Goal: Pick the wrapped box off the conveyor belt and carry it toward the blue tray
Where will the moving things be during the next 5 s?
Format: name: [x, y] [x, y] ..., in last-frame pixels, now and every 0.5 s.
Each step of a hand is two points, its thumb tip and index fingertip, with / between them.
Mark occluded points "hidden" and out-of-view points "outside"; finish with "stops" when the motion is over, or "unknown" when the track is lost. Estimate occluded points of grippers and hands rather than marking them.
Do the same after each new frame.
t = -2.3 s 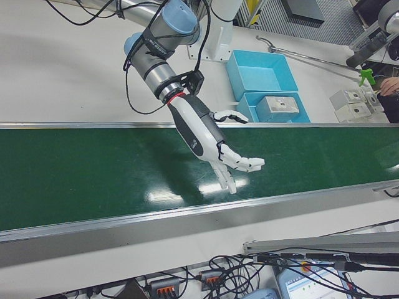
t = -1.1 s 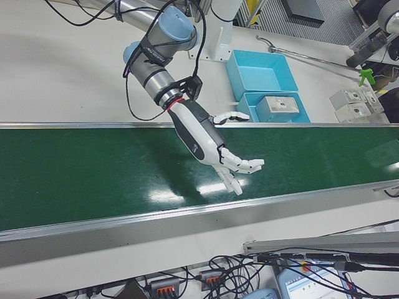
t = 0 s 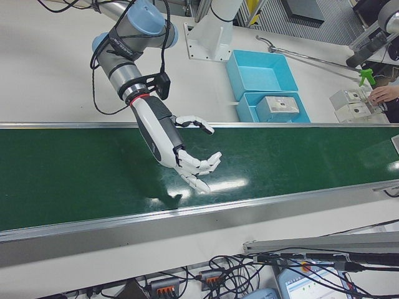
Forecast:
wrapped white box: [398, 141] [398, 141] [398, 141] [397, 141] [396, 141] [393, 141] [388, 141] [384, 140] [380, 140] [375, 140] [371, 140]
white robot hand: [213, 131]/[221, 154] [205, 130]/[211, 158] [199, 122]/[205, 162] [198, 106]/[204, 166] [197, 92]/[204, 169] [198, 93]/[204, 169] [201, 96]/[206, 172] [203, 98]/[208, 174] [204, 99]/[209, 173] stops
human hand: [372, 94]/[369, 101] [376, 94]/[374, 102] [379, 93]/[377, 102] [379, 93]/[378, 102] [380, 94]/[379, 102] [380, 94]/[379, 102] outside outside outside outside outside

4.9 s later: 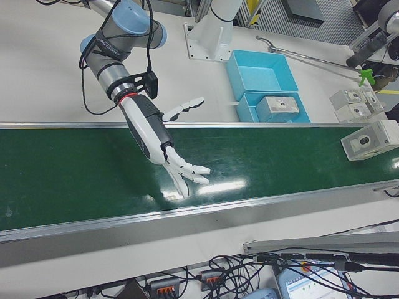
wrapped white box: [372, 140] [367, 140] [363, 140] [356, 140] [352, 141] [347, 141] [340, 141] [333, 141] [325, 141] [317, 142] [310, 142]
wrapped white box: [372, 100] [372, 100] [373, 100] [379, 104] [384, 109] [388, 113] stops
white robot hand: [204, 100]/[210, 171] [206, 109]/[210, 170] [206, 116]/[211, 169] [207, 115]/[213, 167] [208, 112]/[214, 166] [209, 110]/[215, 166] [209, 111]/[215, 166] [209, 110]/[215, 166] [209, 109]/[216, 165] stops

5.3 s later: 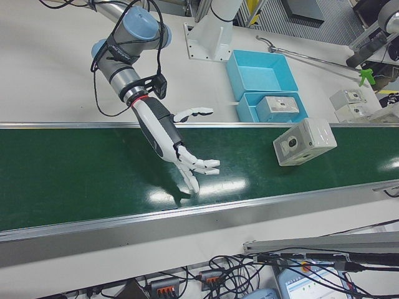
wrapped white box: [305, 142] [298, 142] [290, 142] [283, 142] [275, 143] [266, 143] [256, 143] [247, 143] [238, 142] [231, 141] [226, 138]
white robot hand: [213, 111]/[219, 163] [212, 113]/[218, 164] [212, 114]/[218, 164] [217, 115]/[224, 164] [222, 116]/[230, 163] [223, 117]/[231, 163] [223, 117]/[232, 164] [224, 117]/[232, 164] [226, 117]/[235, 163] [223, 118]/[235, 160] [217, 117]/[233, 157]

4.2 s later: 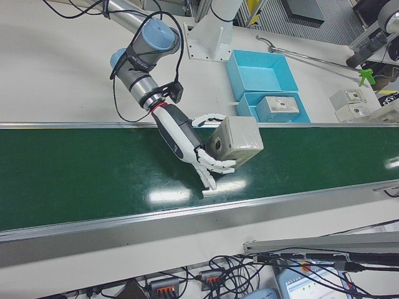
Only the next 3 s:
wrapped white box: [234, 142] [229, 140] [223, 137] [254, 108] [270, 96] [282, 89] [295, 82]
white robot hand: [226, 118]/[236, 162] [220, 117]/[234, 159] [214, 117]/[233, 156] [241, 89]/[262, 125] [257, 79]/[277, 111] [269, 75]/[289, 103] [282, 71]/[301, 94]

